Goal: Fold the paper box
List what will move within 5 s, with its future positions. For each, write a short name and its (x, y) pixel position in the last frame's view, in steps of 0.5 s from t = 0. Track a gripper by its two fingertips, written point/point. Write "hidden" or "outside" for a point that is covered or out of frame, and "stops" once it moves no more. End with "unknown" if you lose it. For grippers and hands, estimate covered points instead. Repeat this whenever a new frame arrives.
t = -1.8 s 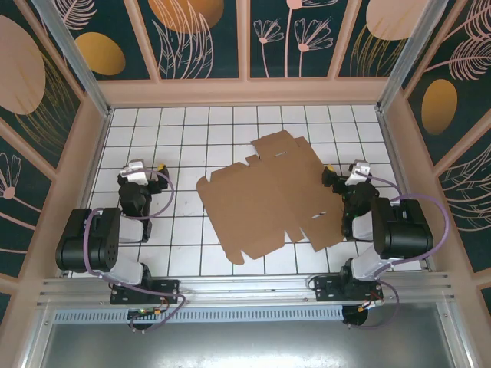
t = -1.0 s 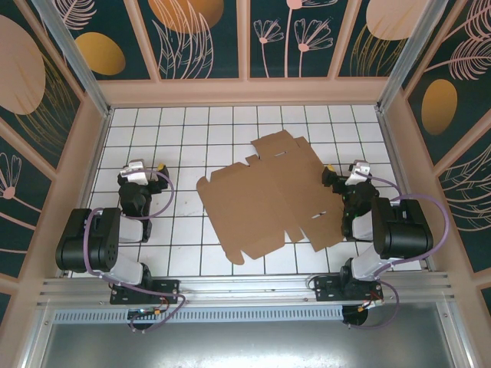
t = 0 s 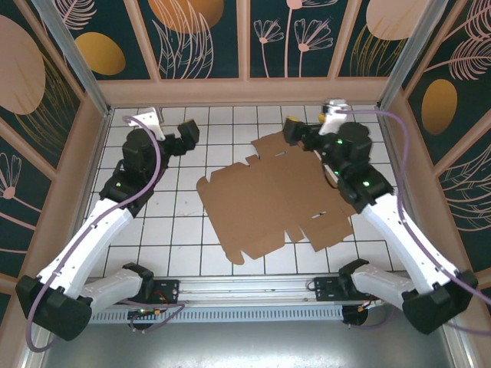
brown cardboard box blank: (274, 196) (274, 196) (267, 192) (253, 183) (242, 174) (238, 171) (237, 171) stops
robot's left gripper: (163, 128)/(191, 121) (215, 188)/(239, 187) (243, 203)/(244, 203) (225, 189)/(225, 189) (210, 178)/(210, 178) (210, 175)/(210, 175) (208, 172)/(208, 172) (206, 172)/(206, 172) (198, 176)/(204, 175) (212, 165)/(229, 170) (227, 178)/(244, 194)
robot's right gripper: (288, 118)/(318, 116) (295, 181)/(317, 188) (297, 197)/(315, 207) (275, 190)/(293, 200) (304, 174)/(321, 188) (303, 184)/(316, 200) (285, 184)/(299, 196) (286, 196)/(291, 204) (289, 202)/(289, 202) stops

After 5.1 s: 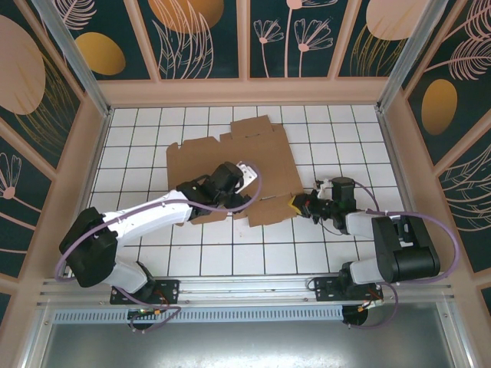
brown cardboard box blank: (234, 172) (235, 172) (236, 171) (241, 167) (245, 163) (248, 150) (251, 139) (256, 133) (261, 127) (276, 152) (269, 180)
robot's left gripper: (230, 178)/(246, 196) (246, 193)/(257, 217) (268, 204)/(276, 228) (270, 201)/(275, 214) (274, 205)/(274, 205) (267, 190)/(267, 190) (271, 148)/(272, 149) (210, 106)/(210, 106) (231, 89)/(231, 89) (219, 118)/(219, 118) (202, 163)/(203, 162)
robot's right gripper: (289, 202)/(289, 203) (289, 202)/(289, 202) (289, 203)/(289, 203) (291, 201)/(291, 201) (293, 196)/(294, 197) (309, 160)/(318, 174) (346, 113)/(363, 126) (343, 115)/(363, 127) (327, 122)/(348, 133) (307, 125)/(328, 133) (292, 165)/(313, 172)

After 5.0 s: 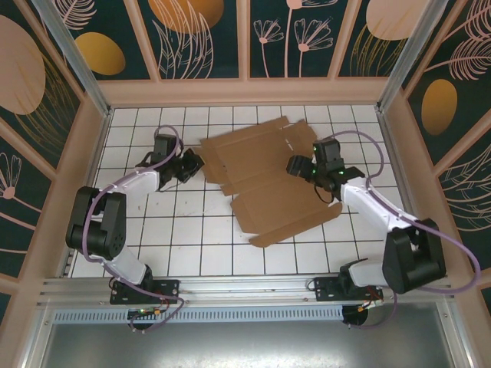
brown cardboard box blank: (269, 180) (267, 180) (266, 181) (261, 177) (256, 173) (253, 177) (247, 187) (246, 188) (248, 182) (253, 169) (252, 174)
robot's left gripper: (202, 164)/(203, 163) (167, 157)/(176, 150) (224, 157)/(224, 157) (228, 167)/(228, 167) (224, 172)/(225, 172) (217, 160)/(218, 160) (233, 141)/(233, 141) (231, 190)/(231, 190) (231, 177)/(231, 177) (250, 158)/(250, 158) (234, 154)/(235, 154)
robot's right gripper: (292, 165)/(312, 173) (292, 185)/(292, 185) (289, 200)/(289, 200) (288, 191)/(288, 191) (289, 183)/(289, 183) (275, 199)/(276, 199) (263, 188)/(263, 188) (247, 163)/(247, 163) (262, 165)/(262, 165) (274, 190)/(274, 190) (273, 183)/(278, 184)

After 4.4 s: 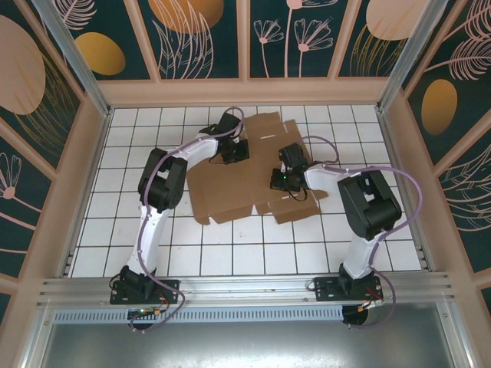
brown cardboard box blank: (253, 169) (252, 173) (251, 177) (249, 181) (248, 181) (246, 181) (246, 181) (245, 182) (244, 182) (240, 183) (235, 184)
robot's left gripper: (246, 158)/(246, 157) (235, 156)/(235, 156) (231, 178)/(231, 178) (226, 180)/(226, 180) (224, 180)/(225, 180) (224, 180)/(225, 180) (224, 180)/(225, 180) (233, 185)/(233, 185) (239, 191)/(239, 191) stops
robot's right gripper: (275, 184)/(275, 184) (275, 184)/(280, 185) (267, 191)/(275, 192) (298, 169)/(319, 178) (301, 179)/(317, 187) (293, 182)/(300, 188) (297, 186)/(298, 187) (297, 175)/(298, 176) (270, 167)/(280, 169) (238, 180)/(259, 180) (222, 186)/(242, 185)

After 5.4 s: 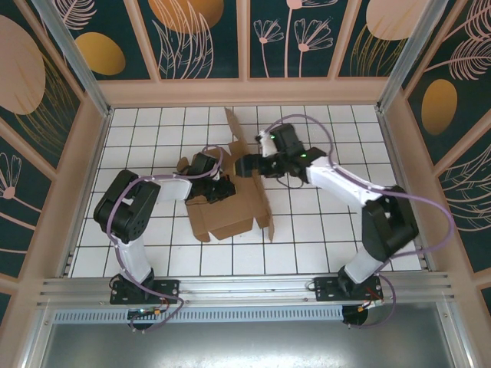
brown cardboard box blank: (232, 184) (241, 182) (249, 181) (249, 181) (247, 183) (244, 183) (243, 182) (244, 178) (242, 179) (240, 180) (237, 183)
robot's left gripper: (235, 193)/(235, 193) (230, 193)/(230, 193) (228, 193)/(229, 192) (228, 192)/(228, 192) (227, 191)/(227, 191) (225, 190)/(226, 190) (228, 195)/(228, 195) (245, 189)/(245, 189) (227, 158)/(233, 152) (232, 137)/(239, 128) (238, 129)/(246, 118)
robot's right gripper: (236, 171)/(257, 171) (277, 159)/(295, 162) (292, 166)/(296, 167) (295, 168)/(301, 168) (296, 174)/(297, 174) (292, 174)/(292, 174) (290, 168)/(290, 168) (282, 147)/(283, 147) (276, 144)/(276, 143) (274, 144)/(274, 144) (266, 142)/(267, 141)

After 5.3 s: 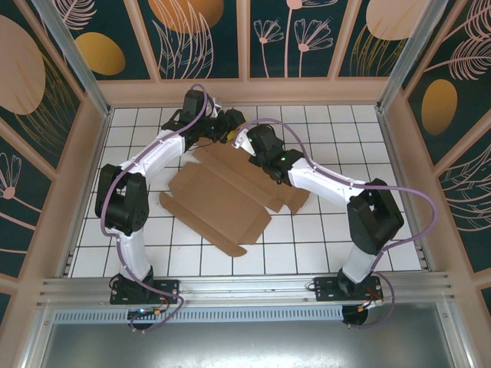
brown cardboard box blank: (234, 186) (236, 184) (232, 187) (227, 191) (221, 196) (218, 201) (218, 203) (218, 204) stops
robot's left gripper: (238, 131)/(246, 122) (240, 128)/(241, 127) (240, 134)/(240, 134) (228, 133)/(228, 133) (208, 146)/(208, 146) (204, 156)/(204, 156) (201, 162)/(202, 162) (202, 164)/(202, 163) stops
robot's right gripper: (262, 142)/(262, 142) (262, 140)/(262, 140) (248, 148)/(258, 131) (257, 133)/(276, 121) (265, 136)/(282, 132) (259, 148)/(275, 144) (261, 156)/(277, 154) (265, 155)/(280, 157) (265, 156)/(281, 161) (260, 163)/(276, 168) (256, 166)/(273, 170)

